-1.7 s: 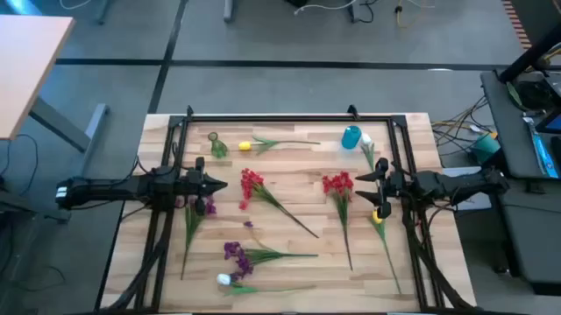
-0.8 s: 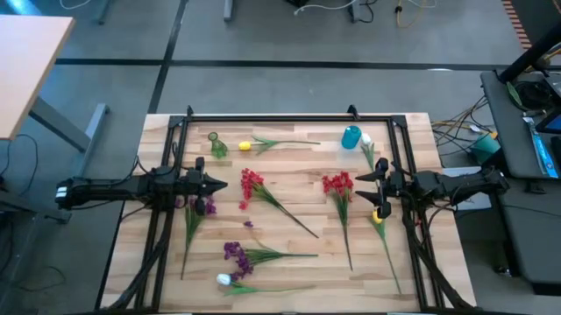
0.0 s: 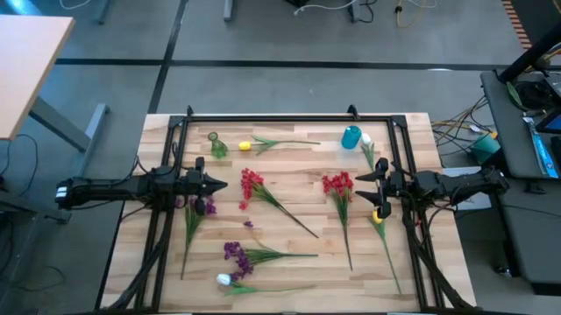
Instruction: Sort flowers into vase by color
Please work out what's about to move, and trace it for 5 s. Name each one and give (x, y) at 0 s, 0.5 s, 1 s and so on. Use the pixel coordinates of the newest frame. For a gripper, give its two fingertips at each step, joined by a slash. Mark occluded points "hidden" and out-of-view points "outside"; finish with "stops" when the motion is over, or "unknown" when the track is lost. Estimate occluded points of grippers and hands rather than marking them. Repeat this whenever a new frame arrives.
robot's left gripper: (227, 185)/(227, 185) (227, 185)/(227, 185) (222, 174)/(222, 174) (204, 163)/(204, 163) (216, 164)/(216, 164) (231, 182)/(231, 182) (233, 180)/(233, 180) (232, 185)/(232, 185) (232, 187)/(232, 187) (233, 177)/(233, 177) (239, 176)/(239, 176)
robot's right gripper: (354, 192)/(354, 181) (354, 192)/(354, 181) (355, 191)/(354, 180) (354, 186)/(354, 177) (354, 180)/(354, 173) (358, 188)/(365, 183) (351, 201)/(365, 192) (373, 226)/(388, 216) (376, 240)/(388, 232) (381, 236)/(390, 231) (379, 236)/(379, 236)

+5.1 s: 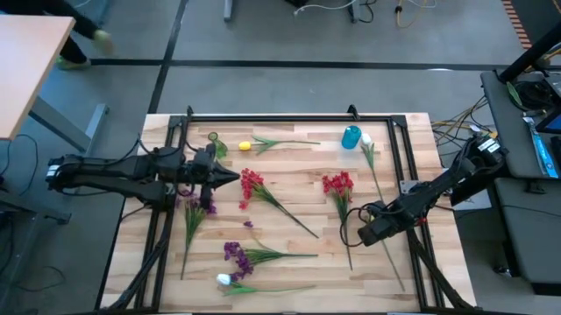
yellow tulip: (382, 241) (345, 201) (337, 148) (364, 104) (372, 101) (369, 102) (364, 105) (363, 111) (360, 113) (357, 110) (354, 108)
robot's left gripper: (240, 177)/(240, 177) (243, 180)/(243, 180) (245, 178)/(245, 178) (244, 178)/(244, 178) (245, 178)/(245, 178) (245, 178)/(245, 178) (245, 178)/(245, 178) (245, 178)/(245, 178) (245, 178)/(245, 178) (243, 180)/(243, 180) (220, 196)/(220, 196)
robot's right gripper: (379, 236)/(380, 236) (337, 202)/(338, 202) (318, 143)/(318, 143) (368, 98)/(368, 98) (371, 95)/(371, 95) (368, 97)/(368, 96) (364, 98)/(364, 98) (363, 103)/(365, 102) (359, 109)/(372, 106) (357, 129)/(373, 124) (358, 155)/(371, 149)

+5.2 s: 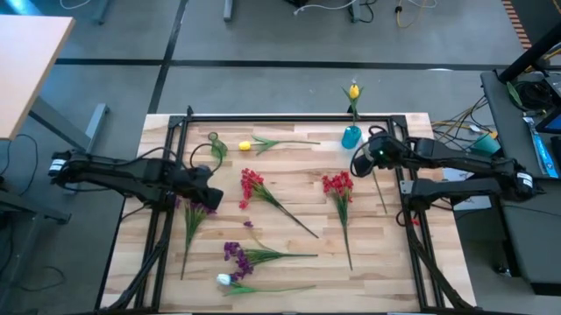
purple flower bunch: (194, 222) (194, 222) (194, 222) (194, 222) (202, 219) (209, 216) (217, 206) (207, 160) (197, 113) (199, 109) (202, 117)
robot's left gripper: (217, 202)/(217, 202) (212, 219)/(212, 219) (196, 224)/(200, 226) (185, 219)/(198, 224) (188, 223)/(198, 229) (196, 227)/(197, 227) (223, 210)/(223, 210) (261, 174)/(261, 174) (206, 108)/(206, 108) (205, 113)/(205, 113) (202, 117)/(209, 121)
robot's right gripper: (356, 162)/(369, 156) (356, 178)/(368, 171) (356, 184)/(367, 176) (356, 184)/(367, 176) (356, 184)/(367, 176) (356, 185)/(367, 176) (356, 184)/(366, 175) (353, 182)/(363, 173) (349, 180)/(359, 171) stops

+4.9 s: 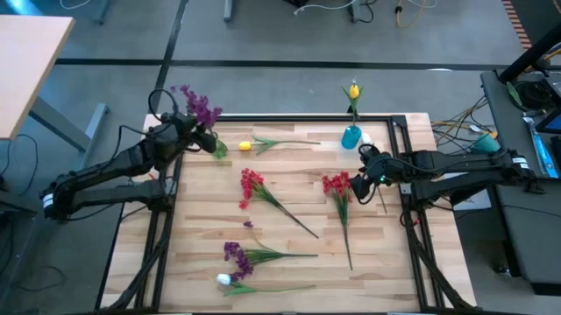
red flower bunch: (341, 207) (341, 207) (341, 207) (341, 207) (341, 207) (341, 207) (341, 207) (334, 207) (315, 209) (297, 211) (285, 211)
robot's left gripper: (203, 116)/(209, 118) (186, 127)/(200, 134) (183, 122)/(196, 127) (221, 133)/(227, 142) (223, 193)/(225, 208) (217, 232)/(218, 250) (238, 237)/(238, 256) (260, 237)/(258, 253) (263, 218)/(263, 236) (290, 218)/(290, 237) (300, 210)/(300, 230)
robot's right gripper: (348, 180)/(358, 171) (348, 180)/(358, 171) (350, 184)/(359, 174) (353, 208)/(361, 196) (361, 229)/(371, 219) (350, 223)/(360, 216) (341, 222)/(355, 213) (342, 219)/(343, 218) (321, 211)/(321, 210) (297, 221)/(297, 221) (297, 222)/(297, 222)

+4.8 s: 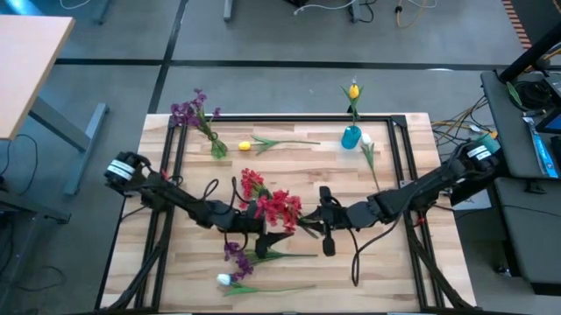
red flower bunch: (286, 213) (285, 209) (284, 205) (248, 160) (204, 106) (200, 96) (202, 97) (210, 102) (214, 109) stops
robot's left gripper: (295, 213)/(295, 232) (304, 210)/(304, 225) (304, 213)/(304, 214) (257, 158)/(257, 158) (212, 104)/(212, 104) (211, 102)/(211, 103) (213, 104)/(214, 105) (212, 103)/(217, 107) (201, 106)/(213, 115) (204, 126)/(210, 139) (221, 160)/(221, 177)
robot's right gripper: (297, 223)/(297, 222) (297, 223)/(297, 221) (297, 221)/(298, 209) (306, 218)/(308, 201) (304, 215)/(307, 199) (304, 215)/(307, 199) (304, 215)/(307, 199) (304, 216)/(307, 200) (304, 216)/(307, 200) (313, 216)/(318, 203) (335, 217)/(343, 205)

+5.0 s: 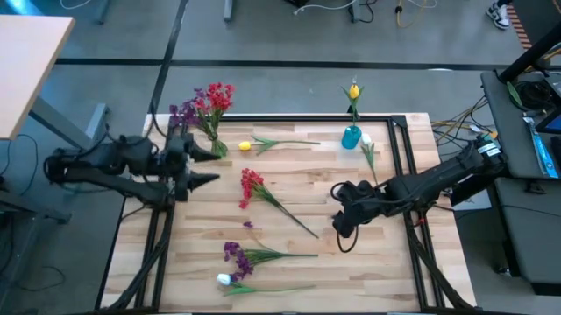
white tulip: (372, 164) (372, 164) (372, 164) (371, 164) (369, 167) (369, 181) (369, 199) (363, 207) (362, 206) (357, 202) (336, 182)
robot's left gripper: (221, 160)/(221, 177) (227, 220)/(221, 242) (240, 227)/(237, 249) (248, 229)/(246, 248) (256, 220)/(257, 235) (259, 221)/(260, 234) (261, 217)/(263, 229) (263, 212)/(265, 224) (267, 204)/(269, 216) (268, 203)/(270, 215) (279, 217)/(280, 230)
robot's right gripper: (335, 217)/(343, 205) (367, 195)/(378, 186) (360, 178)/(371, 172) (365, 175)/(375, 172) (368, 178)/(368, 178) (379, 198)/(379, 198) (371, 212)/(371, 212) (360, 212)/(366, 208) (354, 202)/(360, 198) (356, 199)/(357, 199) (328, 184)/(328, 184)

